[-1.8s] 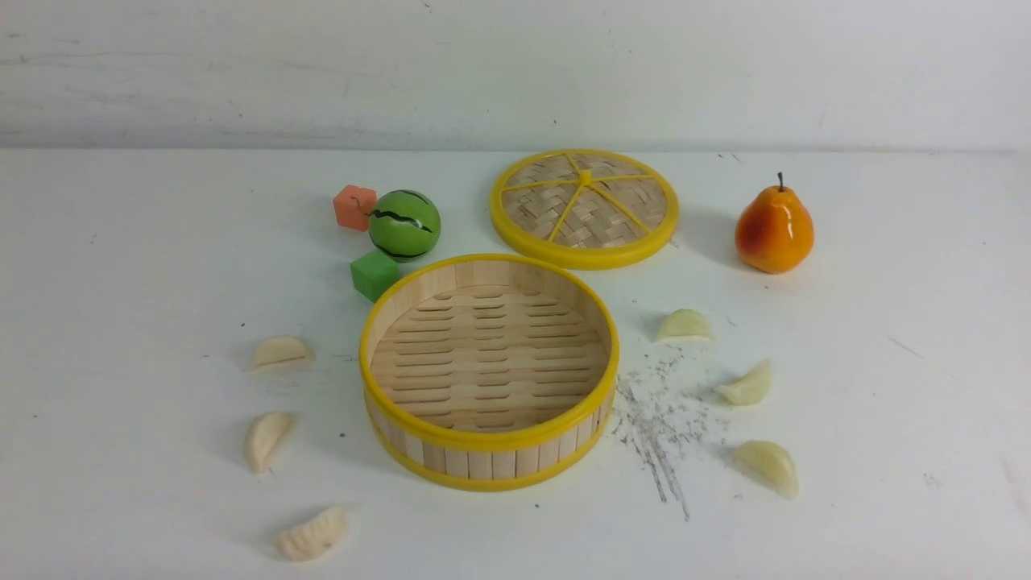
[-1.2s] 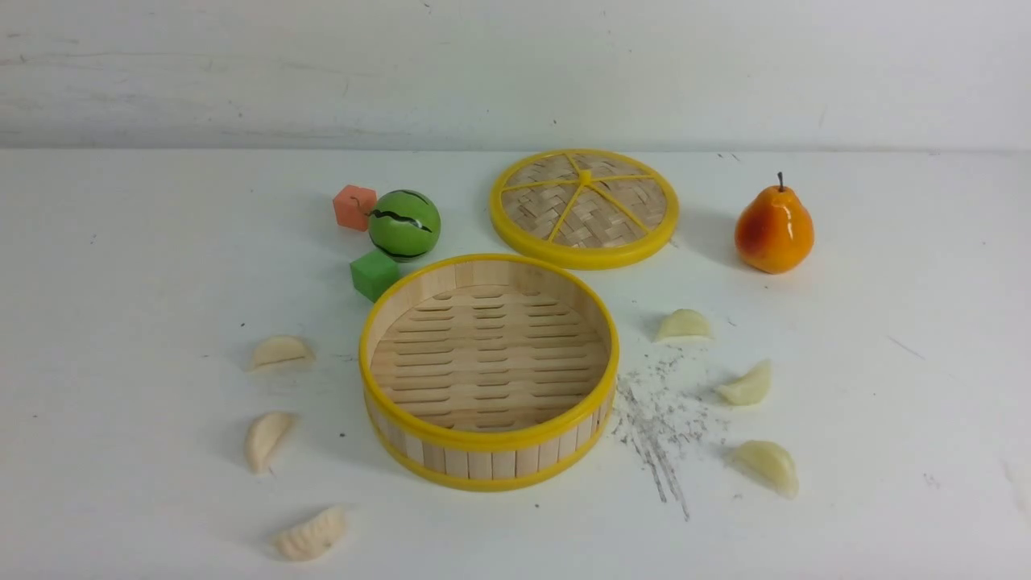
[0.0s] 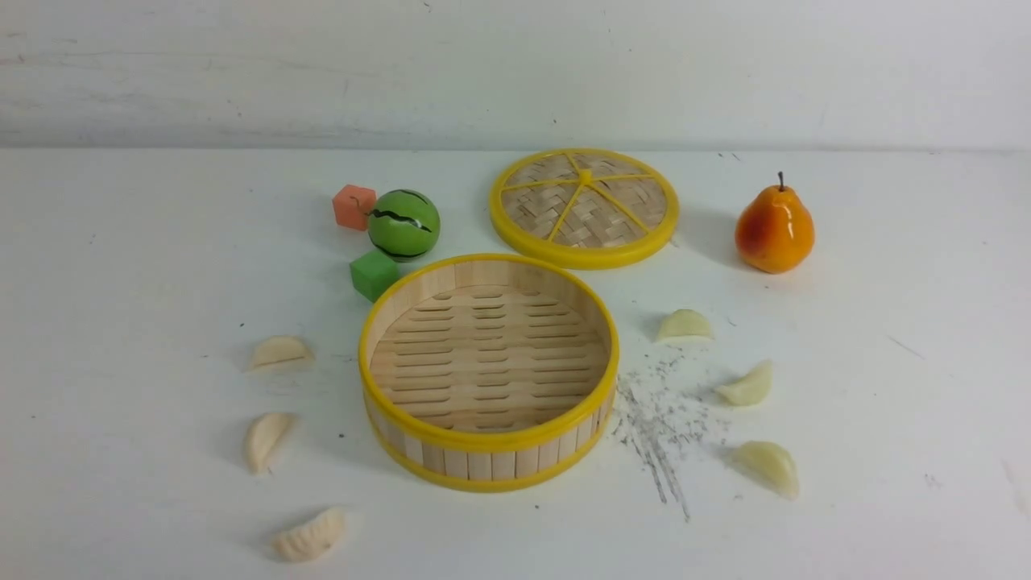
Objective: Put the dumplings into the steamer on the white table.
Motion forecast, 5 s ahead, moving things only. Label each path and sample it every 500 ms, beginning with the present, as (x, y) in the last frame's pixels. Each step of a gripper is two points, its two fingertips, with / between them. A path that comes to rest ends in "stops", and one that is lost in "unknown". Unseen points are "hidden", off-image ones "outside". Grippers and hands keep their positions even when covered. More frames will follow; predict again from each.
white dumpling: (280, 351) (280, 351) (280, 351) (280, 351) (280, 351) (280, 351) (285, 356) (287, 359) (292, 350) (307, 290) (401, 300)
robot's left gripper: outside outside outside (246, 337)/(246, 337) (251, 302)/(268, 305) (266, 326)/(293, 344) (264, 337)/(293, 336) (259, 350)/(291, 362) (281, 364)/(301, 364) (297, 290)/(318, 286) (447, 284)/(468, 283)
robot's right gripper: outside outside outside (847, 540)/(848, 539) (810, 528)/(811, 528) (801, 523)/(803, 522) (796, 516)/(798, 515) (794, 514)/(797, 513) stops

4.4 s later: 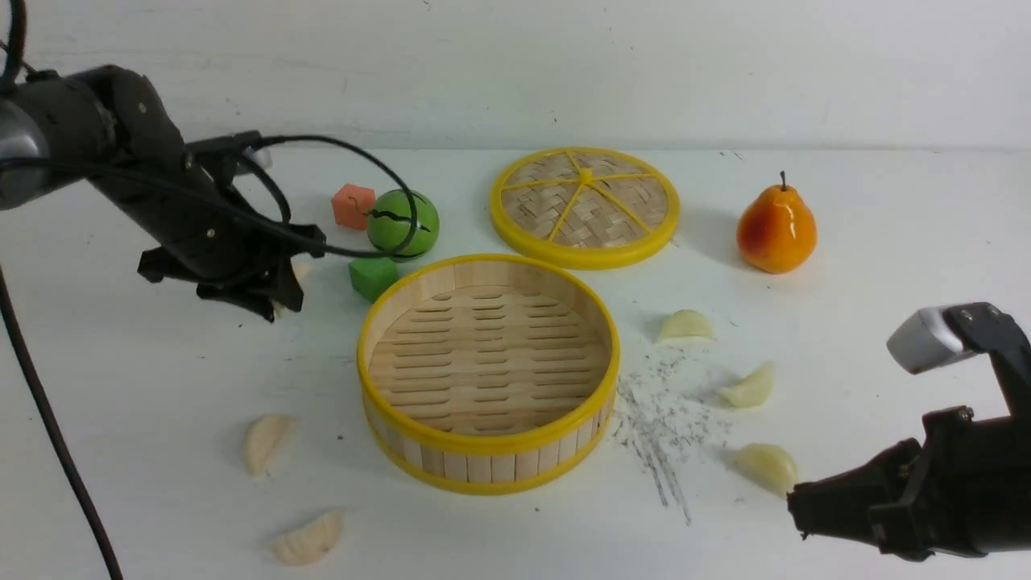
white dumpling: (288, 288) (382, 298) (438, 316) (441, 329) stops
white dumpling: (267, 440) (267, 440) (267, 440) (267, 440) (268, 439) (268, 436) (269, 432) (373, 312) (468, 317) (481, 334) (482, 337)
robot's left gripper: (282, 303)/(303, 300) (436, 285)/(458, 284) (442, 335)/(463, 332) (423, 310)/(479, 302) (238, 265)/(285, 267) (237, 427)/(278, 425) (259, 434)/(291, 432) (334, 290)/(365, 284) (486, 301)/(515, 303) (477, 329)/(514, 331) (416, 192)/(454, 197)

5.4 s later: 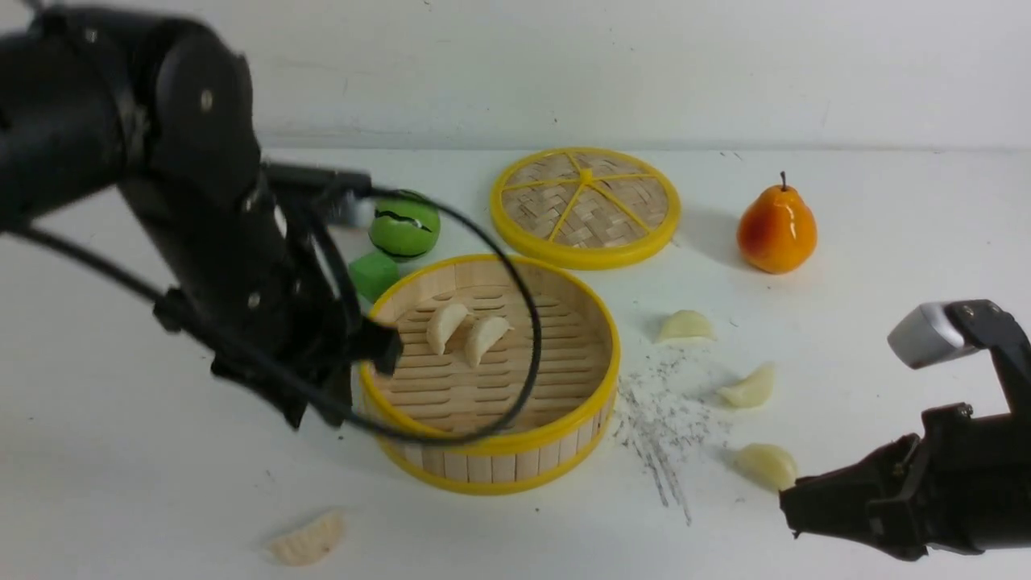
white dumpling: (309, 536) (306, 545) (322, 501) (435, 386) (534, 321) (537, 339) stops
pale green dumpling: (767, 466) (767, 466) (767, 466) (767, 466) (767, 466) (767, 466) (767, 466) (767, 466) (767, 466) (769, 470) (736, 469)
robot's left gripper: (308, 398)/(343, 406) (318, 516)/(347, 531) (323, 535)/(348, 542) (505, 295)/(531, 294) (536, 325)/(559, 324) (528, 330)/(571, 326) (453, 18)/(453, 18) (90, 203)/(91, 203) (38, 478)/(38, 478) (78, 479)/(79, 479) (71, 458)/(72, 458)
robot's right gripper: (784, 510)/(799, 503) (782, 505)/(797, 499) (781, 504)/(797, 498) (780, 497)/(797, 490) (780, 498)/(797, 490) (778, 497)/(796, 489) (771, 516)/(788, 507) (779, 556)/(805, 547) (828, 459)/(872, 439) (741, 455)/(784, 436) (745, 470)/(766, 462)

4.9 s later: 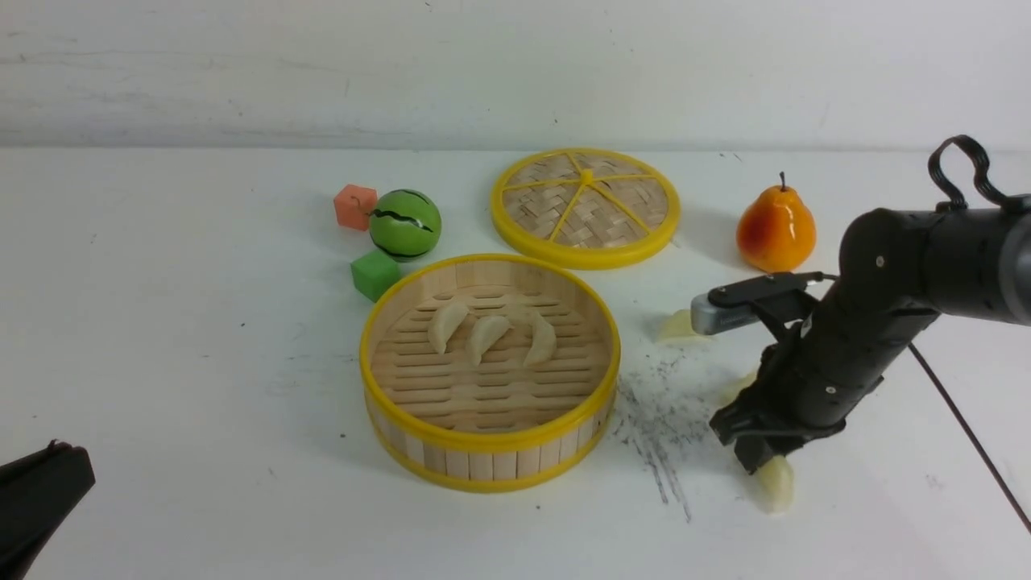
pale green dumpling: (773, 478) (599, 433) (436, 393) (433, 405) stops
pale green dumpling: (747, 385) (747, 385) (747, 385) (747, 385) (747, 385) (747, 385) (724, 395) (715, 341) (565, 358) (500, 397) (489, 410)
robot's left gripper: (73, 464)/(73, 464) (71, 446)/(71, 446) (56, 442)/(56, 442) (2, 449)/(3, 449) (2, 456)/(4, 457) outside/(0, 455) stops
robot's right gripper: (743, 463)/(764, 455) (650, 359)/(671, 354) (405, 379)/(426, 369) (400, 397)/(434, 381) (533, 231)/(586, 213) (718, 357)/(772, 361) (701, 389)/(728, 389) (712, 365)/(735, 362) (522, 332)/(544, 322) (486, 401)/(507, 389) (457, 403)/(494, 386)

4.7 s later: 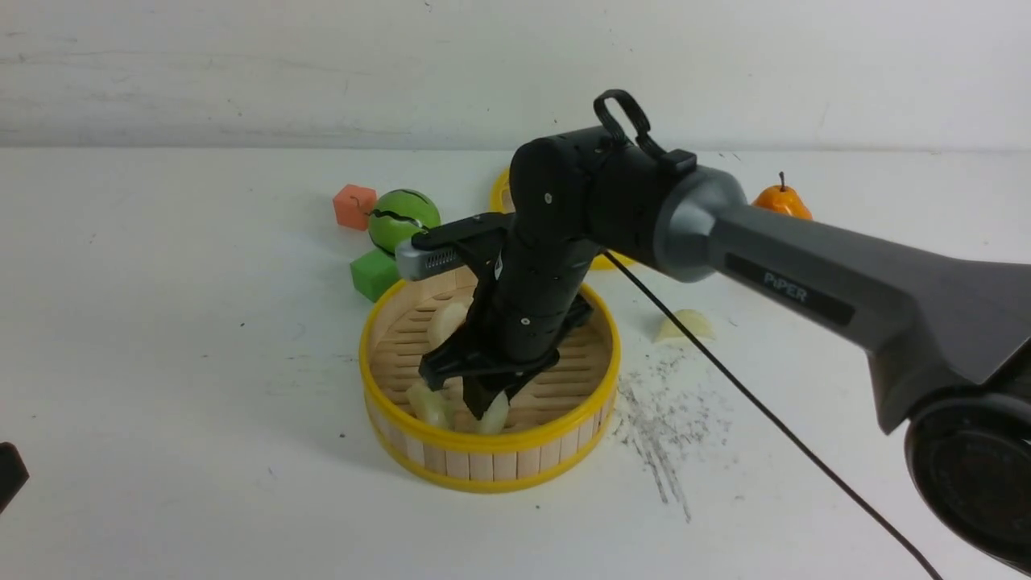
pale green dumpling: (493, 412) (485, 407) (485, 398) stops
pale green dumpling: (685, 325) (685, 325) (685, 325) (686, 325) (693, 329) (720, 353) (727, 379) (730, 380) (687, 296) (630, 320) (569, 372)
robot's left gripper: outside/(1, 460) outside/(2, 460) outside/(3, 463) outside/(4, 463) (49, 471)/(63, 477) (50, 455)/(65, 463) stops
robot's right gripper: (471, 406)/(493, 395) (452, 404)/(496, 384) (513, 243)/(558, 216) (672, 321)/(702, 301) (658, 340)/(680, 316) (686, 354)/(713, 340) (717, 276)/(719, 275) (701, 371)/(740, 359) (684, 306)/(707, 302) (508, 368)/(530, 360) (514, 380)/(551, 368)

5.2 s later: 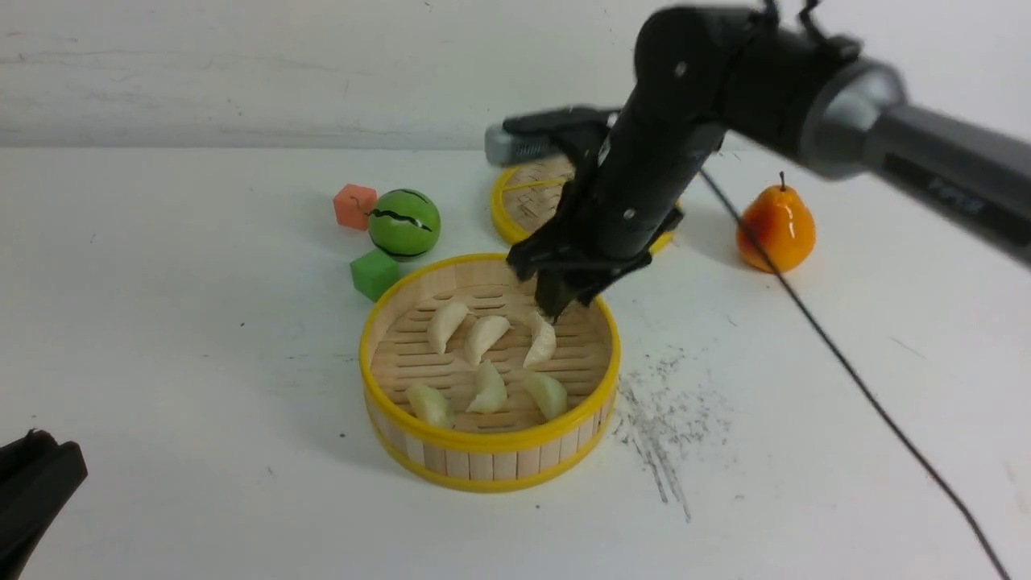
robot's left gripper: (49, 451)/(69, 461) (48, 451)/(71, 461) (47, 451)/(71, 462) (45, 451)/(73, 464) (44, 452)/(74, 466) (43, 455)/(75, 470) (41, 455)/(76, 470) (40, 454)/(77, 471) (38, 453)/(79, 471) (37, 453)/(80, 472) outside
robot's right gripper: (537, 313)/(570, 301) (825, 118)/(825, 118) (928, 496)/(928, 496) outside outside outside stops

